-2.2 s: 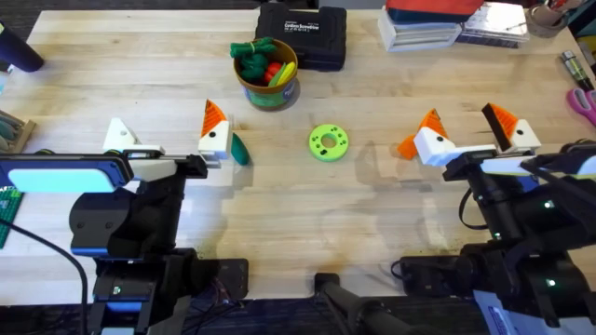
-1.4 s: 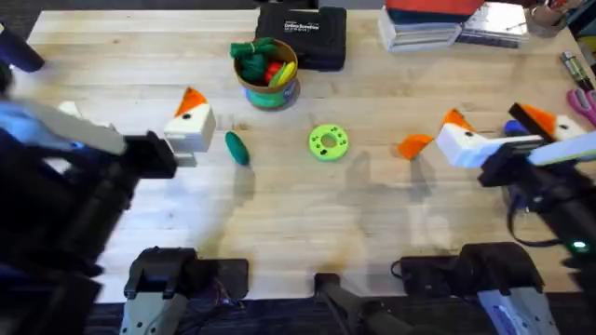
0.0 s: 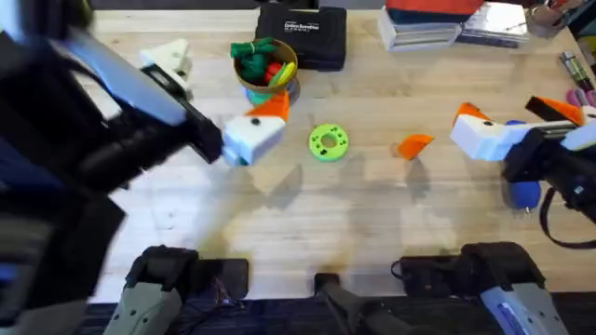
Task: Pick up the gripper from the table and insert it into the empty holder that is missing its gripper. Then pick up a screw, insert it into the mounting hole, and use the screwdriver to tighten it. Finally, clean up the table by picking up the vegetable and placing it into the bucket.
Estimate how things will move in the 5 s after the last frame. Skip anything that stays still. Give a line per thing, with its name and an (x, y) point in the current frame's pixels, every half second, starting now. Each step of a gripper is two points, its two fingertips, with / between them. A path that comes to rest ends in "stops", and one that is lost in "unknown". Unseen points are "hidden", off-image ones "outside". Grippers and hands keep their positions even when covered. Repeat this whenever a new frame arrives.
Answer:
left gripper: (185, 40)/(287, 90) (251, 121)/(323, 185) (260, 130)/(329, 194) (261, 131)/(330, 194) (258, 130)/(328, 190) (265, 136)/(331, 201) (283, 151)/(338, 229) (286, 155)/(338, 236) stops
right gripper: (467, 102)/(529, 100) (467, 102)/(529, 100) (467, 102)/(529, 100) (467, 102)/(529, 100) (466, 103)/(529, 101) (458, 107)/(519, 104) (428, 126)/(477, 112) (402, 145)/(432, 120) (397, 149)/(420, 127) (403, 149)/(418, 135) (402, 152)/(408, 147)

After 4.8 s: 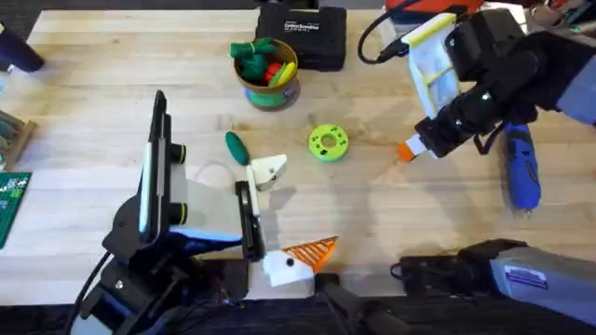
orange gripper finger with black pad: (413, 147) (388, 157) (362, 167) (341, 173) (327, 173) (313, 173) (305, 172) (298, 170) (292, 170) (287, 170) (284, 167)
left gripper: (286, 155)/(338, 236) (286, 155)/(338, 236) (286, 155)/(338, 236) (286, 155)/(338, 236) (286, 155)/(338, 236) (286, 155)/(338, 236) (285, 155)/(338, 234) (285, 154)/(337, 232) (284, 154)/(338, 233) (282, 153)/(337, 228) (280, 150)/(336, 222)
right gripper: (410, 149)/(416, 141) (390, 157)/(394, 156) (370, 166)/(373, 171) (353, 170)/(355, 179) (340, 168)/(343, 177) (328, 165)/(332, 175) (318, 164)/(323, 174) (310, 163)/(315, 173) (301, 163)/(307, 173) (294, 162)/(301, 173) (290, 158)/(296, 170)

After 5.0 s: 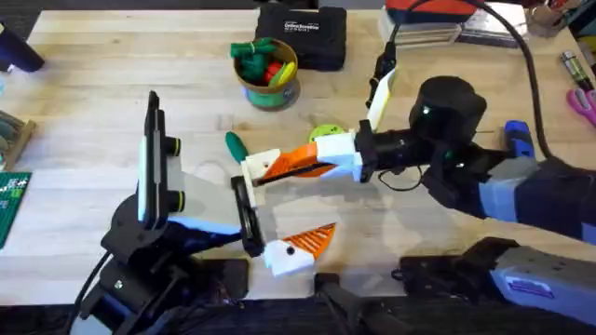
left gripper: (280, 150)/(336, 222) (280, 150)/(336, 222) (288, 155)/(337, 225) (301, 163)/(337, 230) (313, 172)/(338, 235) (319, 175)/(338, 236) stops
right gripper: (290, 158)/(296, 170) (290, 158)/(296, 170) (290, 153)/(297, 167) (291, 144)/(299, 161) (292, 135)/(301, 156) (312, 149)/(326, 153) (345, 178)/(367, 153) (353, 192)/(375, 149) (339, 174)/(363, 138) (327, 164)/(348, 132) (320, 161)/(341, 131)

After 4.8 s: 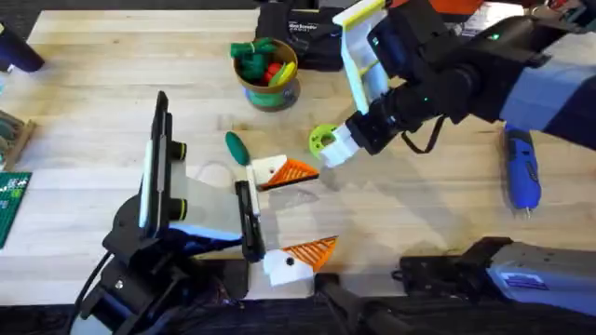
right gripper: (321, 159)/(342, 129) (319, 163)/(339, 134) (317, 166)/(336, 138) (317, 164)/(334, 139) (318, 162)/(332, 141) (319, 156)/(327, 146) (319, 155)/(326, 146) (321, 153)/(325, 147) (321, 153)/(325, 148) (324, 147)/(327, 142) (334, 136)/(337, 132)

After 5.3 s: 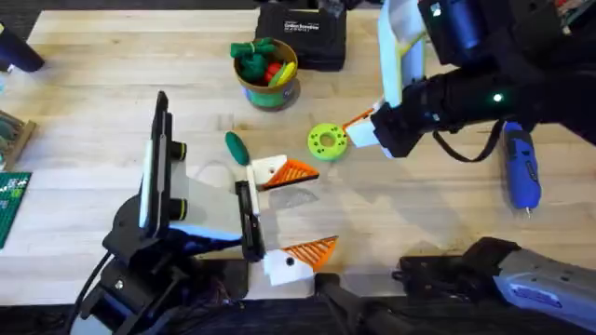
small black screw: hidden (336, 133) (324, 134) (312, 139) (297, 147) (271, 163) (272, 170) hidden hidden hidden hidden
right gripper: (343, 129)/(346, 125) (334, 127)/(337, 122) (323, 129)/(326, 124) (310, 134)/(313, 128) (294, 141)/(297, 135) (266, 156)/(268, 151) (267, 165)/(268, 159) stops

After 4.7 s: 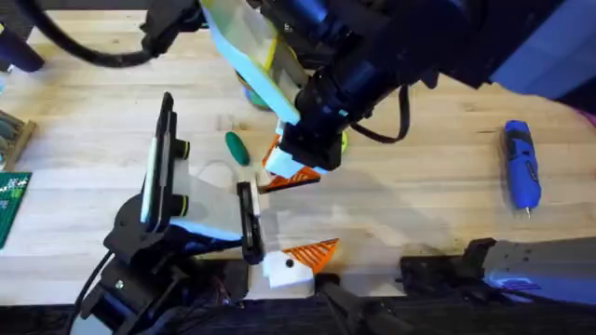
right gripper: (264, 167)/(264, 161) (264, 167)/(264, 161) (266, 169)/(266, 164) (266, 168)/(267, 162) (264, 172)/(265, 165) (262, 181)/(264, 166) (261, 191)/(266, 162) (259, 202)/(267, 158) (290, 199)/(304, 152) (341, 188)/(366, 145) (393, 176)/(428, 137)

